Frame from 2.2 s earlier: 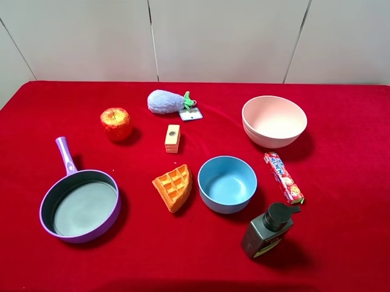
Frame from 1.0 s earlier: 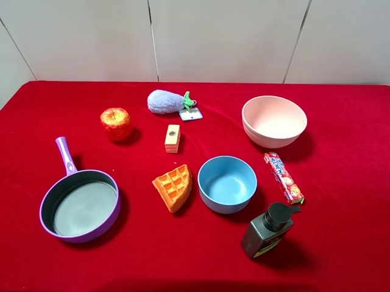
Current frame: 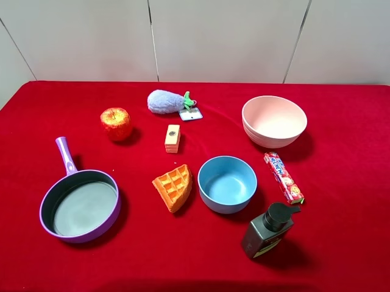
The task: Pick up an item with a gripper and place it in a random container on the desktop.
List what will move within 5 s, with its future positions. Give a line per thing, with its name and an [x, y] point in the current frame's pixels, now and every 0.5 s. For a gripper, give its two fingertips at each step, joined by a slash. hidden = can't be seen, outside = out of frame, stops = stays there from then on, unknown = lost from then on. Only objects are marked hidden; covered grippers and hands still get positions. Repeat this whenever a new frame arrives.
black robot gripper: outside outside outside [5, 75]/[55, 89] [30, 84]/[75, 99] [64, 99]/[102, 113] [78, 108]/[114, 122] [93, 117]/[126, 131] [103, 123]/[135, 138] [105, 125]/[135, 139] [107, 126]/[132, 137]

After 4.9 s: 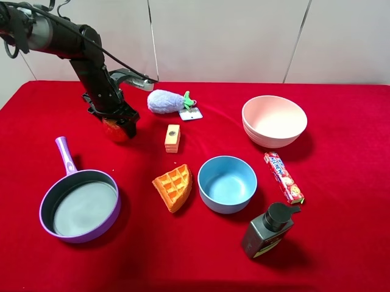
red apple: [118, 125] [118, 125] [115, 108] [121, 92] [162, 95] [213, 121] [229, 142] [230, 153] [226, 166] [223, 184] [230, 181]
black robot gripper: [107, 126]/[132, 137] [107, 125]/[132, 137] [103, 107]/[131, 120] [107, 92]/[137, 105] [148, 91]/[177, 109] [198, 117]/[226, 140] [216, 136]/[243, 164] [216, 145]/[243, 176] [214, 146]/[244, 178] [212, 145]/[247, 181] [215, 141]/[251, 177]

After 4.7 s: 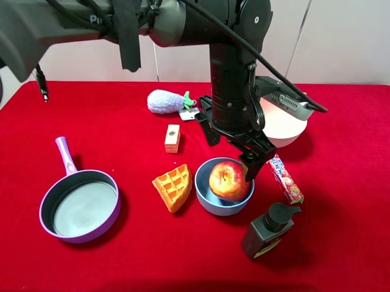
black robot gripper: [212, 145]/[247, 181] [218, 138]/[254, 173] [223, 111]/[263, 147] [226, 87]/[271, 123] [159, 99]/[220, 134] [76, 121]/[155, 153] [12, 137]/[105, 168] outside outside outside outside

